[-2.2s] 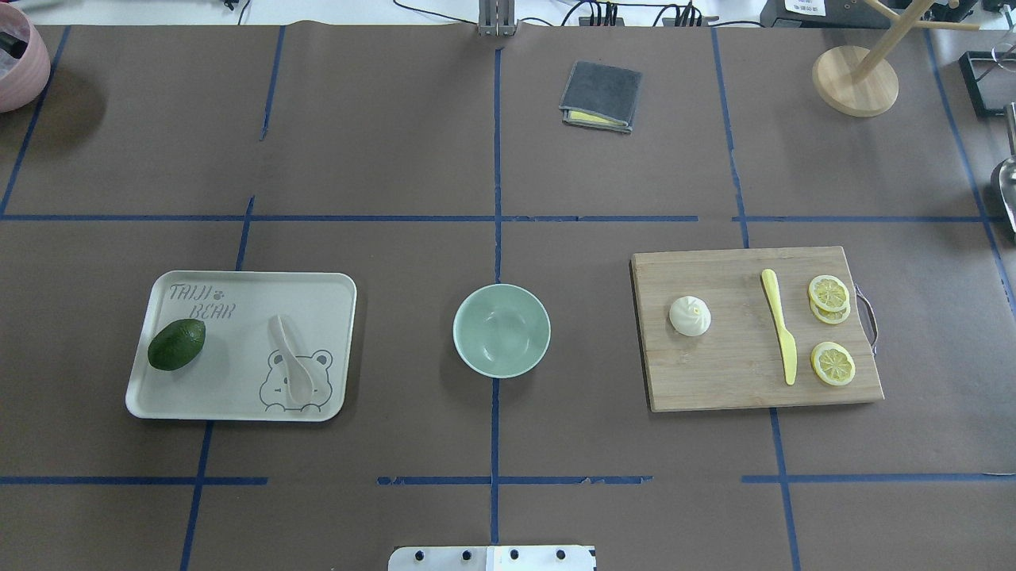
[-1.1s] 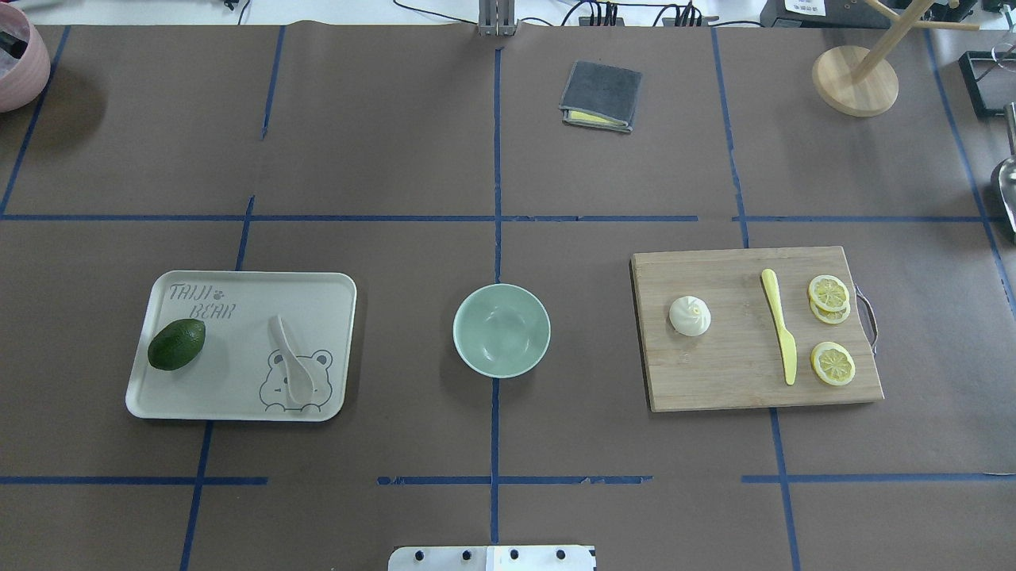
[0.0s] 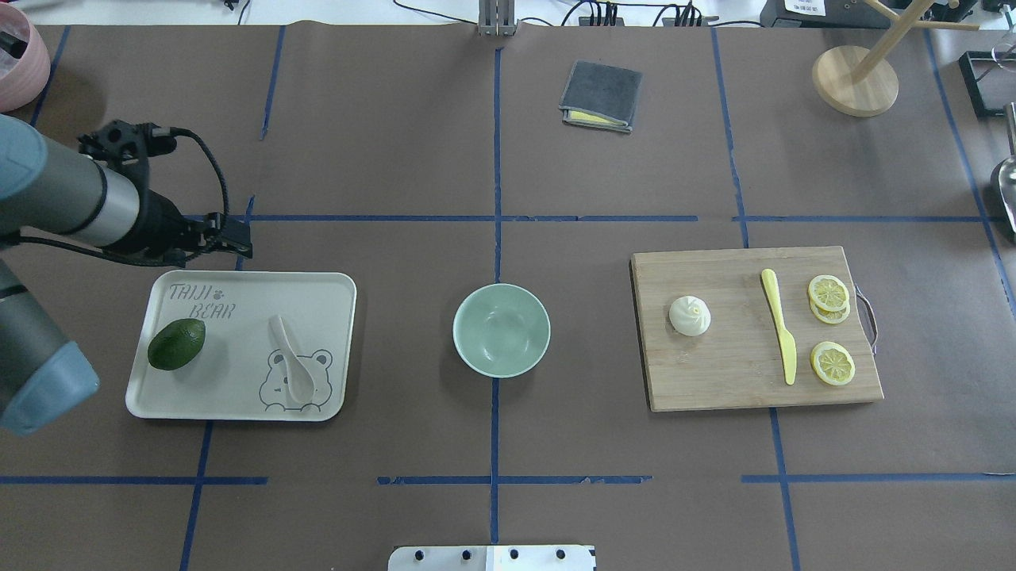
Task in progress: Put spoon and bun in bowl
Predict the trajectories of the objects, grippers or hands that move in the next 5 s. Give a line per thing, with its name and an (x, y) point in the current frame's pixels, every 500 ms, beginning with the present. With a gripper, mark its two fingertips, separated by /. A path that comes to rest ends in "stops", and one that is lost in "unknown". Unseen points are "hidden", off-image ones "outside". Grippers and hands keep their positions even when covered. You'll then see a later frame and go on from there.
white ceramic spoon: (292, 362) (292, 362) (292, 362) (292, 362) (292, 362) (290, 362) (289, 361) (311, 343) (356, 298) (429, 272) (466, 272)
robot's left gripper: (197, 267)/(258, 258) (247, 313)/(306, 302) (259, 329)/(316, 319) (263, 339)/(314, 330) (266, 340)/(310, 332) (277, 339)/(302, 335) (281, 338)/(292, 336) (303, 320)/(315, 318) (359, 254)/(370, 250) (420, 234)/(430, 229) (458, 244)/(468, 239)
robot's right gripper: outside (1013, 159)/outside (940, 154)/(1004, 166) (887, 156)/(951, 171) (858, 157)/(923, 171) (846, 156)/(912, 170) (844, 158)/(910, 171) (814, 174)/(880, 185) (739, 215)/(802, 223) (697, 265)/(759, 270) (669, 296)/(729, 298)

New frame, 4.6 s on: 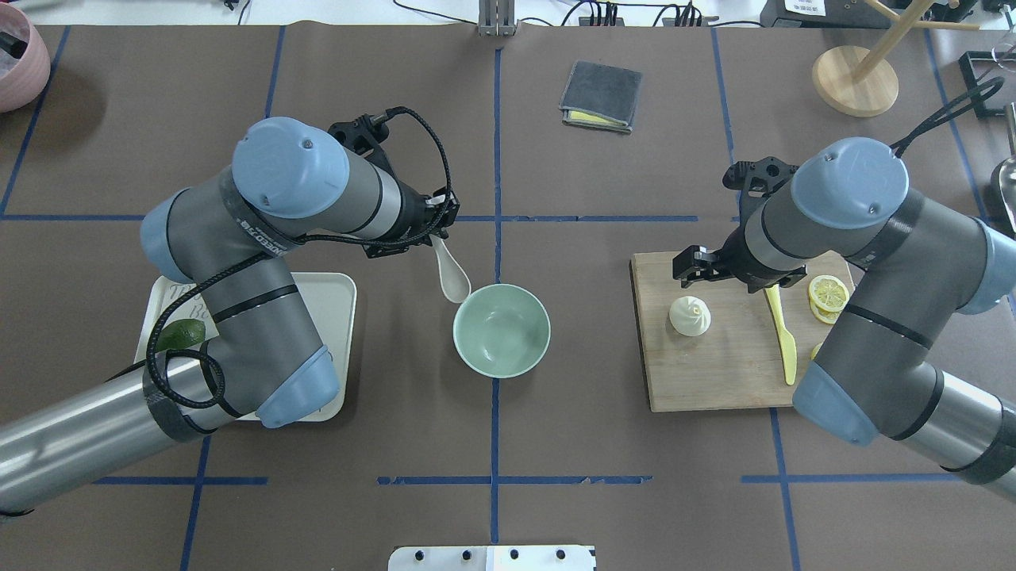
white ceramic spoon: (449, 266) (472, 274) (487, 280) (490, 281) (491, 282) (493, 285) (502, 287) (505, 297) (504, 304) (503, 309) (502, 315)
round white bun: (689, 316) (689, 316) (689, 316) (689, 316) (689, 316) (686, 316) (686, 311) (689, 302) (651, 305) (610, 308) (569, 312)
robot's left gripper: (432, 237)/(441, 231) (463, 247)/(473, 241) (470, 249)/(480, 243) (471, 253)/(481, 247) (471, 254)/(481, 248) (473, 256)/(482, 250) (485, 262)/(494, 256) (489, 270)/(498, 264) (469, 278)/(494, 263) (420, 275)/(479, 250) (332, 213)/(399, 202)
robot's right gripper: (689, 277)/(750, 281) (663, 297)/(723, 300) (660, 301)/(715, 303) (665, 303)/(717, 305) (664, 313)/(714, 314) (673, 316)/(697, 317) (681, 309)/(693, 309) (683, 300)/(692, 301) (677, 297)/(685, 298) (632, 294)/(641, 294) (558, 312)/(566, 313)

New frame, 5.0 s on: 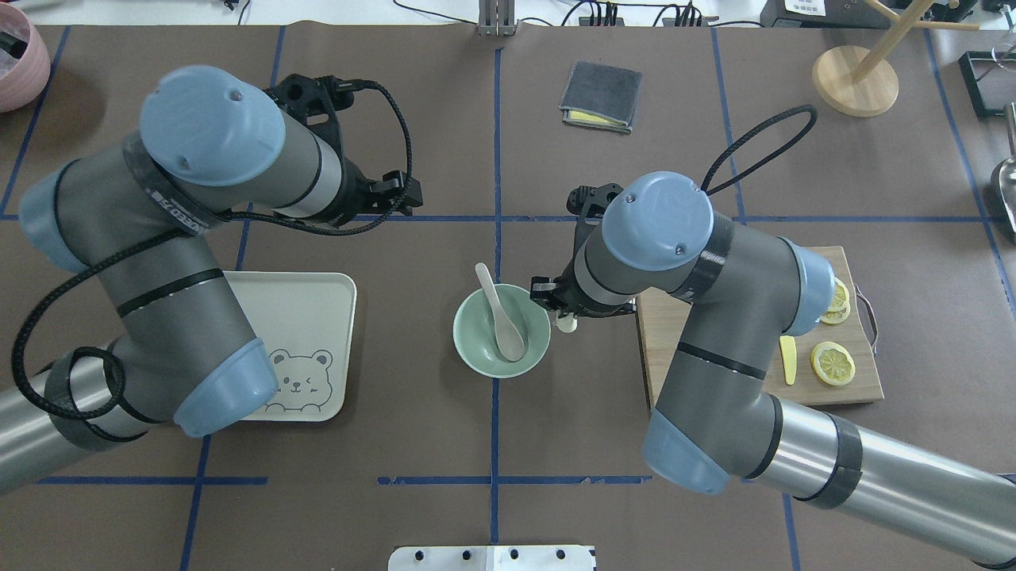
round white bun: (567, 312) (541, 322) (516, 331) (514, 336) stops
robot's left gripper: (327, 209)/(394, 199) (235, 159)/(307, 159) (160, 124)/(235, 132) (130, 117)/(206, 128) (122, 112)/(198, 126) (64, 99)/(141, 119) outside/(30, 125) outside outside outside outside
robot's right gripper: (555, 314)/(562, 315) (509, 324)/(516, 325) (481, 318)/(520, 324) (469, 314)/(532, 325) (468, 314)/(532, 325) (468, 314)/(532, 324) (502, 298)/(570, 308) (613, 247)/(683, 251) (773, 199)/(840, 193) (930, 192)/(996, 180) outside

